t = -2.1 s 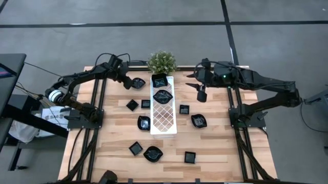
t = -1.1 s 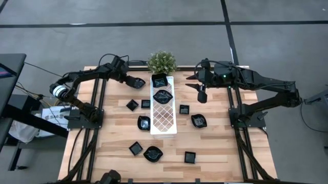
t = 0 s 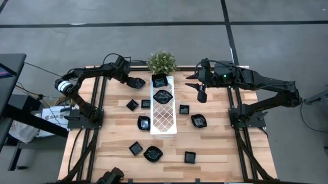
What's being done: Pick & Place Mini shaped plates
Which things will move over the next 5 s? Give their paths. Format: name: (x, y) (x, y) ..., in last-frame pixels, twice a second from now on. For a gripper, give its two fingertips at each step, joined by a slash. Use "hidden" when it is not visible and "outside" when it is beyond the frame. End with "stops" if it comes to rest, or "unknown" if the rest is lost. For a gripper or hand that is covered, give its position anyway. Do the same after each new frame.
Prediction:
black leaf-shaped dish: (138, 83) (138, 83) (138, 83) (136, 75) (140, 79) (144, 84) (152, 89) (163, 95) stops
robot's left gripper: (130, 83)/(133, 84) (130, 83)/(132, 84) (131, 82)/(131, 82) (127, 74)/(127, 74) (126, 72)/(126, 72) (135, 81)/(135, 81) (146, 93)/(146, 93) (155, 92)/(155, 92) (154, 92)/(154, 92) (152, 92)/(153, 93) (140, 92)/(140, 94)
robot's right gripper: (185, 84)/(186, 79) (185, 84)/(185, 79) (185, 84)/(186, 79) (185, 84)/(185, 79) (185, 83)/(186, 78) (185, 83)/(186, 79) (179, 84)/(181, 80) (184, 82)/(185, 78) (187, 83)/(188, 79) (189, 85)/(191, 81) (202, 103)/(204, 99)

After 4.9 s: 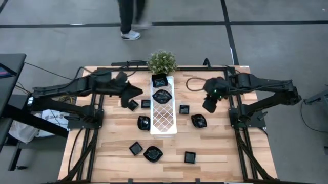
black leaf-shaped dish: (199, 121) (199, 121) (199, 121) (199, 121) (198, 122) (198, 124) (197, 124) (195, 112) (193, 95) (181, 88) (166, 87)
robot's left gripper: (142, 91)/(142, 92) (137, 100)/(137, 102) (137, 101)/(137, 103) (137, 101)/(137, 103) (137, 101)/(137, 103) (137, 101)/(137, 103) (137, 101)/(137, 103) (137, 101)/(137, 103) (137, 101)/(137, 104) (134, 101)/(134, 103) (134, 101)/(134, 103)
robot's right gripper: (203, 99)/(205, 96) (202, 114)/(204, 111) (202, 118)/(205, 114) (201, 121)/(205, 116) (200, 123)/(203, 119) (202, 122)/(202, 122) (198, 121)/(198, 121) (199, 107)/(199, 107) (198, 88)/(198, 88) (186, 81)/(186, 81) (169, 78)/(169, 78)

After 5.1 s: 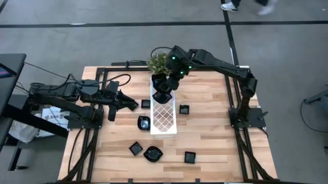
black leaf-shaped dish: (163, 87) (161, 94) (161, 95) stops
robot's left gripper: (134, 101)/(134, 103) (134, 101)/(134, 103) (134, 101)/(134, 103) (134, 101)/(134, 103) (134, 105)/(135, 107) (138, 117)/(138, 118) (135, 130)/(134, 132) (141, 145)/(140, 147) (147, 162)/(147, 165) (148, 162)/(147, 165) (152, 158)/(150, 164)
robot's right gripper: (168, 80)/(168, 80) (165, 88)/(165, 88) (165, 88)/(165, 88) (165, 88)/(165, 87) (176, 78)/(176, 76) (189, 81)/(190, 79) (194, 110)/(194, 109) (195, 129)/(196, 127) (199, 140)/(199, 138) (198, 141)/(198, 140) (195, 137)/(196, 135)

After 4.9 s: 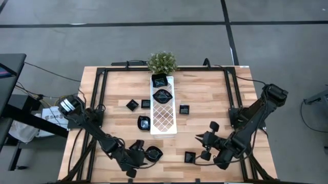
robot's left gripper: (149, 158)/(148, 163) (153, 161)/(151, 167) (153, 160)/(150, 166) (152, 160)/(150, 165) (152, 158)/(150, 163) (151, 159)/(151, 162) (151, 161)/(151, 162) (153, 164)/(152, 164) (153, 164)/(153, 164) (153, 162)/(153, 162) (153, 158)/(153, 158)
robot's right gripper: (196, 138)/(196, 136) (195, 137)/(196, 135) (196, 137)/(196, 135) (196, 137)/(196, 135) (196, 137)/(196, 135) (196, 137)/(196, 135) (196, 137)/(196, 135) (196, 137)/(196, 135) (190, 146)/(190, 145) (186, 153)/(185, 151) (194, 150)/(193, 148)

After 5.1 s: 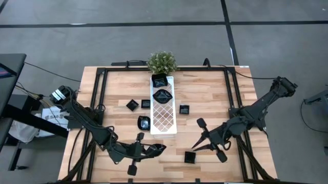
black leaf-shaped dish: (156, 150) (161, 147) (164, 137) (161, 111) (161, 95) (161, 95) (162, 97) (162, 96) (161, 95) (161, 93) (162, 96)
robot's left gripper: (153, 157)/(153, 157) (157, 155)/(157, 155) (162, 144)/(161, 145) (159, 119)/(159, 120) (158, 103)/(158, 103) (158, 101)/(158, 101) (159, 105)/(159, 105) (159, 103)/(159, 103) (159, 102)/(159, 102) (159, 100)/(159, 100) (159, 99)/(159, 100)
robot's right gripper: (195, 149)/(194, 147) (195, 149)/(194, 147) (194, 147)/(193, 145) (186, 133)/(185, 131) (179, 112)/(179, 110) (179, 104)/(179, 102) stops

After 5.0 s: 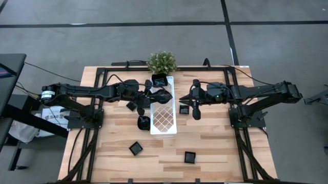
robot's left gripper: (159, 99)/(159, 100) (160, 99)/(159, 102) (151, 94)/(151, 98) (138, 99)/(139, 103) (135, 100)/(136, 102) (133, 96)/(135, 99) (134, 102)/(134, 104) (135, 109)/(135, 111) (139, 120)/(137, 123) (141, 124)/(138, 126) (140, 125)/(137, 128)
robot's right gripper: (179, 102)/(179, 100) (179, 102)/(179, 100) (179, 102)/(179, 101) (179, 97)/(180, 96) (180, 93)/(181, 91) (180, 93)/(181, 92) (177, 98)/(177, 97) (177, 111)/(177, 109) (181, 117)/(181, 115) (183, 117)/(183, 115) (184, 117)/(184, 115)

